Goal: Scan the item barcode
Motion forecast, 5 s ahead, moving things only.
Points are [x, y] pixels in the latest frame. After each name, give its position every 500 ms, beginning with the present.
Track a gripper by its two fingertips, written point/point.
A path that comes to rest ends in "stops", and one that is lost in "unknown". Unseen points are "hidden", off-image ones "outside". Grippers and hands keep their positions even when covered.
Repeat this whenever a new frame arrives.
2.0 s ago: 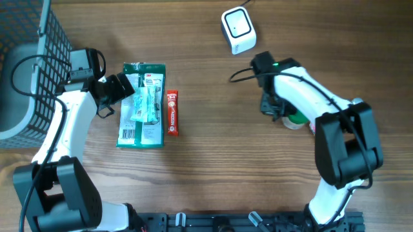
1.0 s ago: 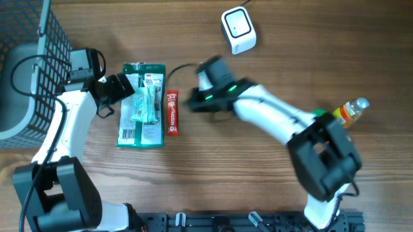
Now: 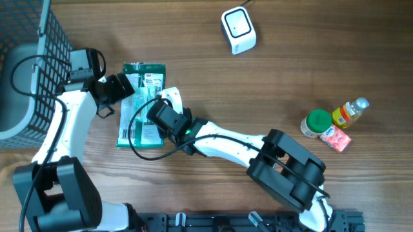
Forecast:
robot's right gripper: [165, 116]/[170, 114] [171, 118]/[173, 118] [216, 112]/[218, 111] [210, 111]/[216, 111] [214, 121]/[221, 121] [214, 121]/[221, 121] [217, 121]/[220, 120] [213, 121]/[222, 117] [214, 121]/[221, 118] [214, 122]/[222, 119] [207, 115]/[208, 114]

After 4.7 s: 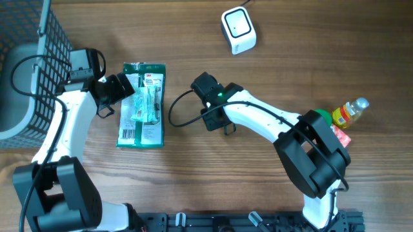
red coffee stick sachet: hidden [183, 94] [177, 86] [177, 77] [220, 77] [238, 95] [224, 91] [197, 92] [190, 101] [192, 107] [204, 113]
robot's right gripper: [218, 120]/[218, 120] [199, 110]/[199, 109] [190, 103]/[189, 103] [194, 99]/[194, 98] [252, 80]/[252, 79] [265, 119]/[264, 117] [230, 96]/[229, 95] [208, 112]/[208, 112] [191, 122]/[191, 122] [198, 121]/[198, 121] [209, 120]/[209, 120]

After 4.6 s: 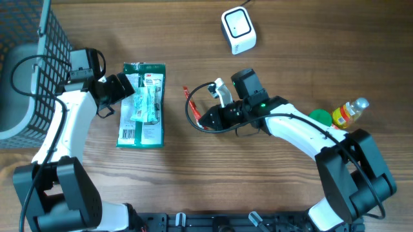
red coffee stick sachet: [194, 108] [207, 115] [220, 121] [235, 123] [253, 107] [251, 99] [243, 97] [234, 95] [230, 84] [232, 59] [234, 33]
robot's right gripper: [202, 122]/[202, 122] [219, 113]/[219, 113] [233, 121]/[233, 121] [245, 136]/[245, 136] [261, 121]/[261, 121] [257, 112]/[257, 112] [239, 118]/[239, 118] [239, 137]/[239, 137] [233, 106]/[234, 106] [244, 54]/[244, 54] [240, 46]/[240, 46]

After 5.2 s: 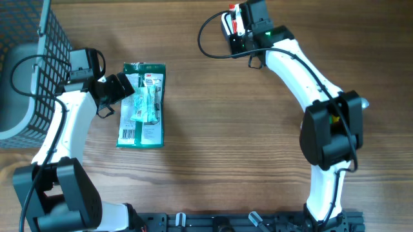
red coffee stick sachet: [234, 23] [243, 44] [252, 65] [261, 86] [261, 101] [272, 111] [274, 117] [277, 122] [279, 126] stops
robot's left gripper: [101, 102]/[128, 88] [101, 102]/[128, 88] [101, 102]/[128, 88] [101, 102]/[128, 88] [101, 102]/[128, 88] [101, 102]/[128, 88] [101, 102]/[128, 88] [101, 102]/[128, 88] [110, 102]/[134, 88] [126, 107]/[131, 104] [130, 120]/[139, 115]
robot's right gripper: [237, 43]/[237, 43] [238, 42]/[238, 42] [240, 50]/[240, 50] [263, 84]/[267, 83] [251, 96]/[260, 96] [258, 109]/[271, 108] [255, 117]/[272, 115] [178, 107]/[204, 103] [180, 112]/[205, 109] stops

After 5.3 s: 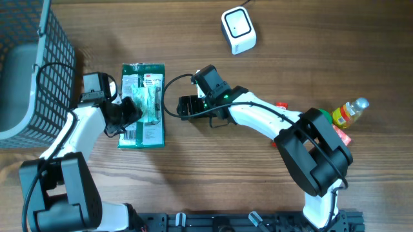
small teal packet: [145, 104] [145, 103] [146, 102] [153, 106] [155, 109] [152, 108] [157, 107] [165, 105] [194, 111] [205, 112] [208, 113]
robot's left gripper: [131, 119]/[141, 113] [133, 116]/[141, 111] [139, 116]/[139, 116] [155, 114]/[155, 114] [133, 98]/[133, 98] [137, 106]/[138, 106] [138, 107]/[138, 107] [126, 94]/[130, 92] [147, 104]/[150, 103] [175, 95]/[175, 95] [201, 101]/[201, 101]
robot's right gripper: [179, 111]/[204, 108] [179, 111]/[204, 108] [179, 111]/[204, 108] [195, 104]/[213, 103] [192, 99]/[210, 97] [156, 112]/[175, 103] [163, 112]/[168, 111] [173, 105]/[173, 105] [212, 112]/[213, 112] [212, 99]/[222, 97] [228, 101]/[241, 103]

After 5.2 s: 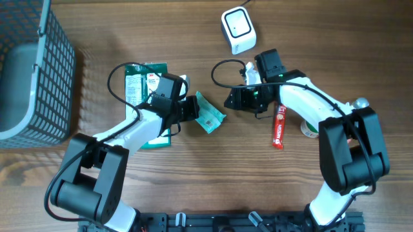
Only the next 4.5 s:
robot's left gripper: [197, 109]/[197, 109] [191, 103]/[192, 103] [189, 92]/[190, 92] [186, 108]/[186, 108] [186, 98]/[187, 97] [195, 99]/[195, 99] [196, 101]/[196, 101] [193, 102]/[193, 102] [178, 89]/[178, 88] [199, 109]/[199, 109]
robot's right gripper: [224, 106]/[237, 108] [219, 112]/[234, 116] [206, 117]/[222, 123] [207, 113]/[225, 119] [223, 93]/[235, 99] [214, 113]/[214, 113] [217, 121]/[217, 121] [222, 126]/[222, 126] stops

